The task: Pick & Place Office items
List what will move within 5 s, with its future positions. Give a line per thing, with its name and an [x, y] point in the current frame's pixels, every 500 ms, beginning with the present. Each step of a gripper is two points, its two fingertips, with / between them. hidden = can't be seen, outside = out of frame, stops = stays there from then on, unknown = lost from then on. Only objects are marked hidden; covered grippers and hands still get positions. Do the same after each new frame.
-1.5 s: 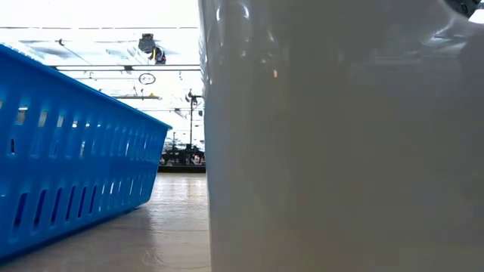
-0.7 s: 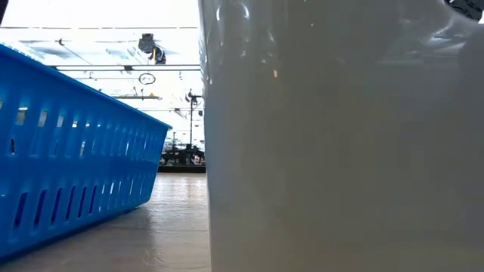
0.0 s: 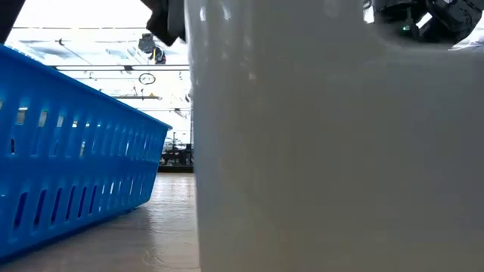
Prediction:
white plastic bin: [351, 134] [342, 136] [333, 138] stops
left gripper: [333, 102]/[257, 102] [335, 104]/[261, 104] [337, 106]/[265, 106] [280, 68]/[235, 68] [219, 39]/[202, 37] [133, 50]/[138, 39] [88, 59]/[105, 47] [77, 83]/[98, 74] [67, 119]/[92, 111] [57, 155]/[86, 148] [54, 179]/[84, 172]
right gripper: [295, 60]/[302, 83] [288, 61]/[297, 82] [281, 62]/[292, 82] [282, 61]/[293, 80] [282, 58]/[292, 78] [287, 39]/[285, 62] [310, 15]/[304, 40] [330, 5]/[324, 29] [342, 5]/[335, 28] [353, 5]/[346, 27] [357, 3]/[350, 25]

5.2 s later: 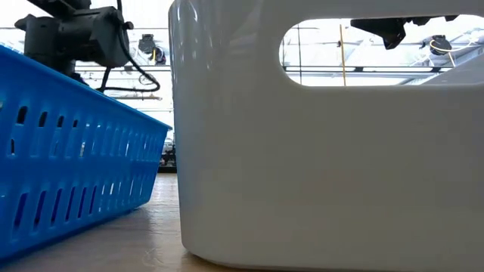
blue slotted basket: [67, 155] [67, 155] [67, 155] [67, 155] [67, 155] [67, 155] [67, 155] [67, 155] [68, 155] [74, 155] [82, 156]
small dark purple box: hidden hidden hidden hidden hidden [130, 33] [107, 9] [104, 48] [107, 94] hidden hidden
left gripper: [54, 185]/[85, 178] [54, 187]/[76, 182] [53, 189]/[70, 185] [59, 183]/[74, 179] [82, 139]/[99, 136] [102, 55]/[119, 47] [82, 16]/[101, 19] [79, 54]/[99, 53] [81, 105]/[102, 97] [80, 141]/[100, 134] [82, 174]/[101, 168]
right gripper: [357, 2]/[349, 24] [357, 2]/[349, 24] [357, 2]/[349, 24] [357, 3]/[349, 25] [355, 7]/[347, 29] [355, 8]/[346, 29] [355, 8]/[346, 29] [355, 8]/[346, 30] [358, 10]/[349, 31] [372, 12]/[363, 33] [387, 21]/[375, 41]

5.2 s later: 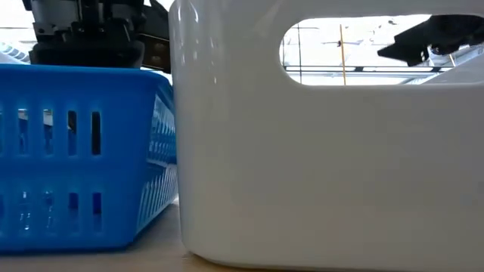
left gripper: [87, 181]/[106, 175] [79, 185]/[98, 179] [74, 181]/[106, 175] [121, 132]/[159, 125] [142, 106]/[178, 102] [189, 86]/[219, 82] [218, 73]/[249, 70] [213, 101]/[245, 97] [208, 128]/[242, 125] [216, 147]/[250, 144] [216, 155]/[250, 151]
right gripper: [394, 37]/[377, 53] [383, 52]/[372, 67] stops

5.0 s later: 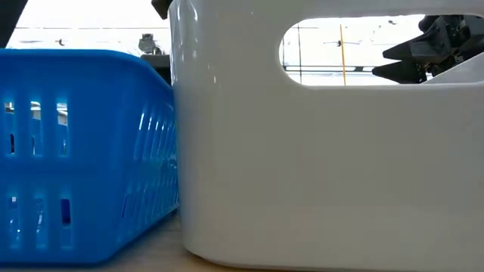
left gripper: [216, 155]/[250, 151] [223, 166]/[257, 162] [227, 178]/[261, 174] [227, 180]/[261, 176] [234, 185]/[261, 181] [236, 187]/[257, 183] [238, 189]/[253, 185] [234, 189]/[250, 185] [232, 182]/[247, 178] [222, 152]/[238, 148] [219, 117]/[234, 113]

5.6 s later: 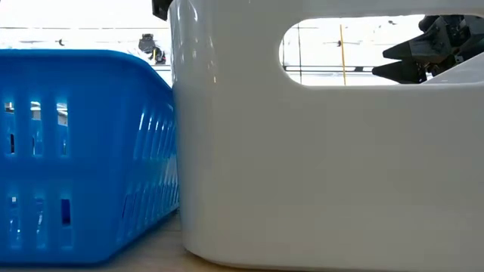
left gripper: [216, 76]/[231, 72] [212, 64]/[227, 60] [200, 87]/[216, 83] [180, 94]/[202, 87] [159, 102]/[189, 91] [157, 101]/[197, 91] [178, 98]/[212, 87] outside outside outside outside

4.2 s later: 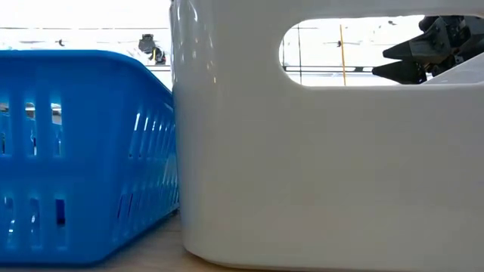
left gripper: outside outside [108, 36]/[132, 54] [102, 38]/[125, 58] [92, 33]/[118, 54] [88, 28]/[116, 49] stops

